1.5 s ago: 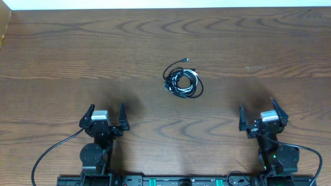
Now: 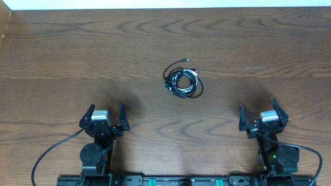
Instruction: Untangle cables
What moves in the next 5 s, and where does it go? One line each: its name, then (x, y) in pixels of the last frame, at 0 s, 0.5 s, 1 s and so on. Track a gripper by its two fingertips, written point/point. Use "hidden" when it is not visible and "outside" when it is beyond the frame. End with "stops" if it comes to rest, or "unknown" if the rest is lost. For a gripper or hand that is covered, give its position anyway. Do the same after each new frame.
robot's left gripper: (95, 105)/(122, 105) (95, 105)/(122, 105) (95, 105)/(122, 105) (95, 105)/(122, 105) (95, 105)/(122, 105) (95, 105)/(122, 105) (95, 105)/(122, 105) (93, 100)/(122, 101) (62, 96)/(103, 103) (97, 54)/(129, 62) (124, 61)/(147, 58)

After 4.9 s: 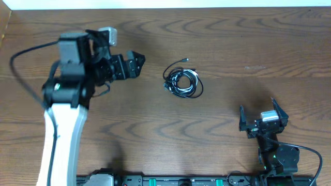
robot's left gripper: (121, 59)/(145, 58) (133, 84)/(150, 69) (130, 91)/(148, 76) (125, 80)/(145, 68) (123, 79)/(144, 67) (123, 78)/(144, 67) (123, 79)/(144, 67) (124, 79)/(144, 66) (124, 78)/(144, 66) (133, 74)/(134, 73) (124, 79)/(143, 68)

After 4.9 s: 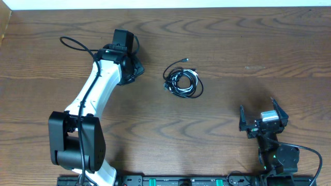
black coiled cable: (183, 81) (183, 81) (183, 81) (183, 81) (183, 81) (185, 81) (194, 81) (202, 81) (206, 79) stops
white coiled cable: (184, 82) (184, 82) (184, 82) (184, 82) (184, 82) (185, 82) (193, 82) (201, 83) (204, 82) (205, 79) (205, 78)
robot's right gripper: (241, 106)/(271, 101) (240, 106)/(269, 99) (233, 108)/(262, 95) (241, 72)/(270, 64) (222, 50)/(228, 49) (191, 67)/(196, 68) (171, 87)/(180, 91) (194, 89)/(194, 89) (203, 71)/(203, 71) (191, 71)/(200, 68) (188, 77)/(195, 73)

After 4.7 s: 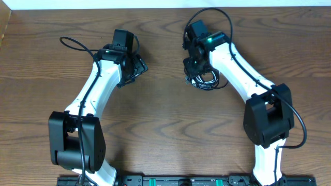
black coiled cable: (206, 76) (206, 77) (206, 78) (203, 80) (193, 88) (183, 94) (183, 94) (183, 89) (184, 83) stops
white coiled cable: (205, 78) (205, 78) (205, 79) (203, 81) (192, 89) (183, 97) (183, 97) (183, 92) (183, 86) stops
robot's right gripper: (188, 73)/(198, 70) (189, 79)/(195, 75) (189, 77)/(194, 74) (194, 82)/(194, 82) (172, 98)/(173, 97) (167, 92)/(174, 85) (170, 94)/(175, 93) (165, 88)/(165, 88) (168, 78)/(174, 80) (165, 74)/(174, 80) (175, 83)/(179, 87)

